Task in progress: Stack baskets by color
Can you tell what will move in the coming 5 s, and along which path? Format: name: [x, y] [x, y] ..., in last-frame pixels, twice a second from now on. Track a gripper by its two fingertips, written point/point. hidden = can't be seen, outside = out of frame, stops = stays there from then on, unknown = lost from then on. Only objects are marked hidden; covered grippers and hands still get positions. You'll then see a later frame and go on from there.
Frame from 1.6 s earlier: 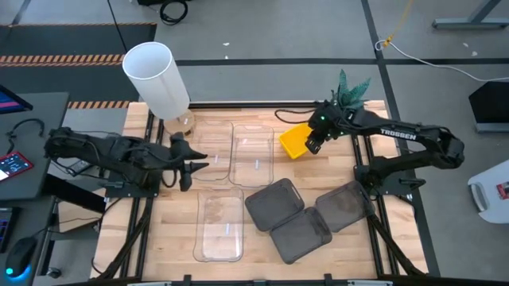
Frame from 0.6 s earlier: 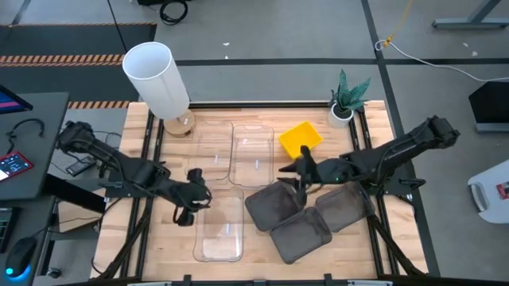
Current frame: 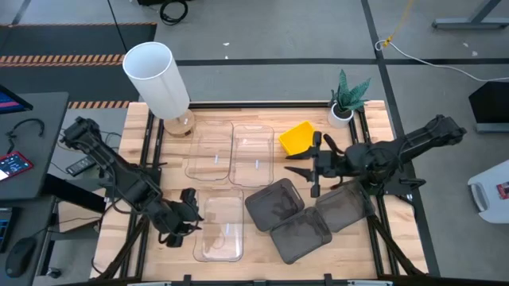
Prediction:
clear plastic basket: [220, 225] [220, 225] [220, 225] [220, 225] [220, 225] [220, 225] [220, 225] [220, 225] [215, 227] [216, 238] [211, 230]
robot's left gripper: [203, 222]/[201, 229] [203, 231]/[202, 239] [204, 236]/[204, 244] [216, 254]/[212, 269] [217, 266]/[215, 280] [222, 254]/[221, 268] [223, 253]/[223, 266] [218, 251]/[219, 261] [216, 263]/[216, 264] [214, 275]/[214, 275] [209, 261]/[209, 261]
robot's right gripper: [285, 167]/[285, 158] [282, 159]/[283, 150] [280, 154]/[281, 145] [276, 162]/[276, 154] [275, 173]/[275, 165] stops

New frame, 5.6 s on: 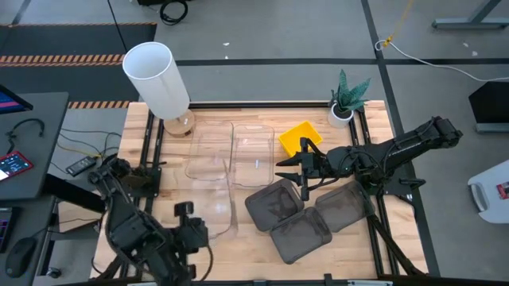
clear plastic basket: [204, 200] [212, 176] [202, 153] [201, 144] [204, 141] [205, 146] [206, 150] stops
robot's left gripper: [206, 237]/[206, 237] [209, 214]/[209, 214] [200, 185]/[200, 185] [199, 175]/[199, 175] [202, 168]/[202, 168] [203, 171]/[203, 171] [204, 175]/[204, 178] [227, 174]/[228, 187] [237, 172]/[239, 181] [245, 187]/[247, 197] [255, 186]/[255, 196]

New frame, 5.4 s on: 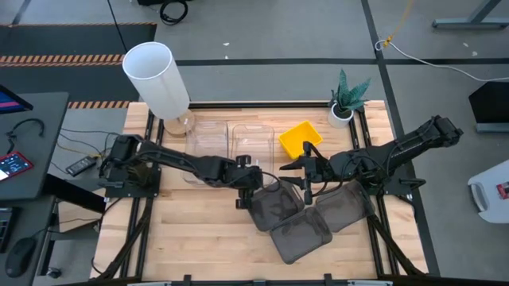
clear plastic basket: [252, 156] [252, 156] [247, 154] [252, 150] [239, 144] [219, 142] [199, 140] [200, 148] [203, 153] stops
robot's left gripper: [255, 179]/[256, 189] [251, 181]/[251, 188] [248, 184]/[248, 185] [250, 183]/[250, 183] [238, 181]/[238, 181] [215, 177]/[215, 178] [203, 174]/[203, 174] [200, 181]/[200, 182] [203, 177]/[205, 184] [215, 177]/[217, 186] [233, 184]/[234, 193]

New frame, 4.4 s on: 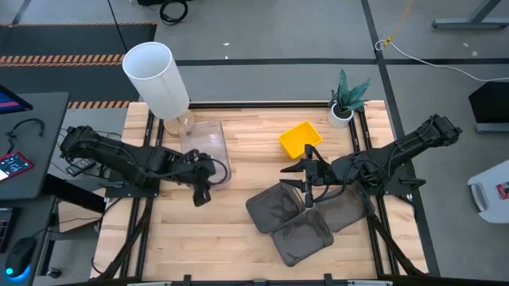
robot's left gripper: [211, 175]/[214, 184] [229, 181]/[230, 189] [244, 201]/[244, 210] [252, 205]/[252, 214] [246, 211]/[244, 218] [241, 211]/[241, 212] [226, 188]/[226, 189] [210, 185]/[210, 185] [202, 180]/[202, 181] [197, 178]/[197, 178] [195, 178]/[195, 178]
robot's right gripper: [280, 180]/[280, 171] [280, 180]/[280, 171] [280, 180]/[280, 171] [279, 180]/[279, 172] [269, 187]/[270, 179] [274, 204]/[274, 195] [274, 205]/[274, 197] [270, 212]/[270, 204] [270, 211]/[270, 203] [274, 210]/[273, 201] [269, 197]/[269, 189]

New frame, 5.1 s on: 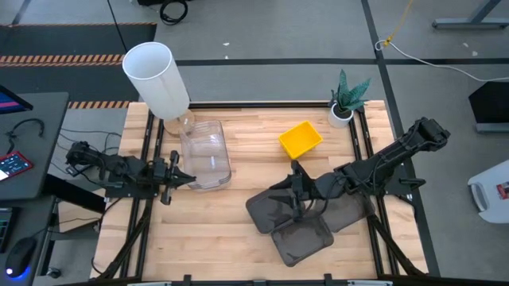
dark gray basket: [302, 238] [302, 238] [302, 238] [302, 238] [302, 238] [302, 238] [302, 238] [296, 242] [288, 247] stops
dark gray basket: [344, 206] [344, 206] [344, 206] [344, 206] [344, 206] [344, 206] [344, 206] [339, 206] [341, 205] [331, 200] [320, 194]
robot's right gripper: [269, 197]/[269, 189] [268, 197]/[268, 189] [269, 194]/[269, 186] [287, 182]/[291, 178] [322, 184]/[325, 178] [332, 193]/[333, 183] [335, 195]/[335, 185] [336, 192]/[335, 189] [341, 192]/[341, 192] [342, 186]/[342, 186] [321, 176]/[321, 176]

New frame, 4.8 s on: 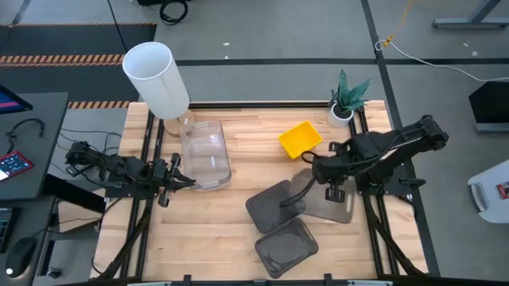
dark gray basket: [276, 207] [276, 207] [276, 207] [276, 207] [276, 207] [276, 207] [278, 206] [285, 202] [290, 195] stops
dark gray basket: [323, 196] [311, 193] [292, 196] [276, 201] [271, 203] [274, 204] [280, 204] [286, 200] [290, 194] stops
robot's right gripper: [327, 180]/[327, 180] [323, 175]/[323, 175] [295, 175]/[295, 174] [276, 181]/[276, 181] [270, 182]/[270, 182] [271, 186]/[271, 185] [276, 184]/[276, 184] [281, 184]/[281, 184] [286, 178]/[285, 175] [282, 173]/[282, 166] [250, 197]/[249, 188]

